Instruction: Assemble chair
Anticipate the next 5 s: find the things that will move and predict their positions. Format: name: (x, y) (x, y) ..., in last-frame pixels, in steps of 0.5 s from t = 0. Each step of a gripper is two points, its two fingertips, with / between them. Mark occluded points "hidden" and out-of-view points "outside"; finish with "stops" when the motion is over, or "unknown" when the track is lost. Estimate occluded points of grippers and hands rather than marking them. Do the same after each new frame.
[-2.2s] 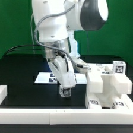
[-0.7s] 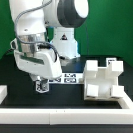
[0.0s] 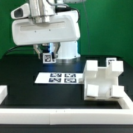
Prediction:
white tagged cube nut: (48, 58) (63, 52) (74, 52) (85, 52) (91, 55) (92, 58) (94, 57) (94, 60) (91, 70) (92, 66) (93, 55)
white chair assembly: (102, 80) (102, 80) (102, 80) (102, 80) (102, 80) (102, 81) (102, 82) (103, 84) (105, 86) stops
gripper: (43, 59)/(52, 58) (60, 52)/(69, 52) (64, 53)/(73, 53) (85, 52)/(94, 53) (89, 55)/(98, 55) (87, 61)/(97, 61) (93, 51)/(102, 52) (88, 60)/(99, 61) (88, 73)/(99, 74) (87, 61)/(98, 61) (87, 58)/(98, 58)

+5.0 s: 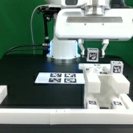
white tagged cube nut: (93, 55) (93, 62) (92, 65) (92, 65) stops
gripper: (87, 58)/(98, 58) (88, 63)/(98, 63) (87, 67)/(98, 68) (87, 67)/(98, 68) (78, 65)/(103, 66) (76, 61)/(100, 60) (86, 64)/(109, 63) (83, 60)/(108, 60) (84, 60)/(108, 60) (81, 61)/(105, 60) (81, 63)/(101, 64)

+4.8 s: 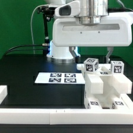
gripper: (79, 63)/(103, 63) (86, 64)/(96, 64) (89, 63)/(97, 64) (91, 63)/(95, 65) (83, 62)/(101, 65) (82, 62)/(106, 62) (80, 65)/(100, 64) (85, 64)/(96, 65) (90, 64)/(97, 65) (92, 64)/(96, 66) (83, 63)/(104, 65)

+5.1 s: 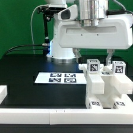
gripper: (83, 64)/(105, 65) (81, 65)/(104, 65) (90, 65)/(99, 66) (94, 65)/(97, 67) (89, 64)/(100, 68) (81, 65)/(103, 67) (83, 66)/(106, 67) (91, 66)/(100, 67) (93, 66)/(97, 68) (88, 65)/(103, 69) (84, 66)/(107, 68)

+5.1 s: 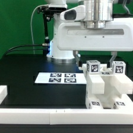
gripper: (83, 66)/(107, 67) (85, 67)/(102, 68) (90, 67)/(98, 68) (92, 67)/(95, 69) (85, 65)/(101, 68) (82, 66)/(104, 67) (88, 67)/(101, 68) (93, 66)/(100, 68) (94, 67)/(96, 69) (86, 66)/(102, 69) (82, 68)/(106, 68)

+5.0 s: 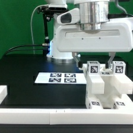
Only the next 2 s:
gripper: (82, 68)/(106, 68) (87, 68)/(99, 68) (91, 67)/(97, 69) (95, 67)/(95, 70) (95, 67)/(94, 70)

